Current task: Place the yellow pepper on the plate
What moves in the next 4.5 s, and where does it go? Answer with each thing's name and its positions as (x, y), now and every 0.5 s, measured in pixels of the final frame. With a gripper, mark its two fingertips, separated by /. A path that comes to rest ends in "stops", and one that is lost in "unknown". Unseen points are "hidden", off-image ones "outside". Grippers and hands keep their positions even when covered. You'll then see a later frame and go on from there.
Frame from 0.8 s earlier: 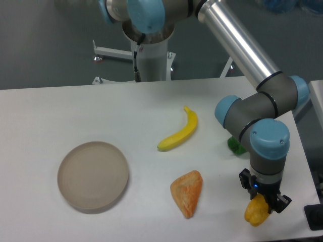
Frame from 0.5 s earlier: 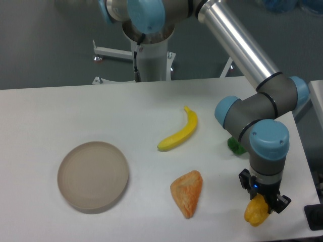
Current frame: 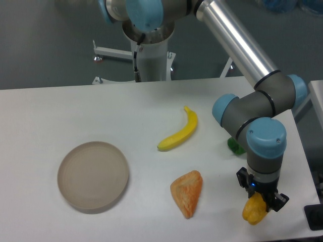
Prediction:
yellow bell pepper: (255, 209) (240, 183) (184, 167) (126, 164) (93, 164) (89, 167) (88, 170) stops
gripper: (269, 209)/(254, 199) (259, 188)/(245, 178) (196, 163)/(180, 159) (121, 160)/(106, 157) (99, 158)/(85, 154) (97, 161)/(84, 157) (96, 163)/(82, 159) (96, 167)/(83, 162) (101, 168)/(77, 158) (142, 168)/(115, 159)

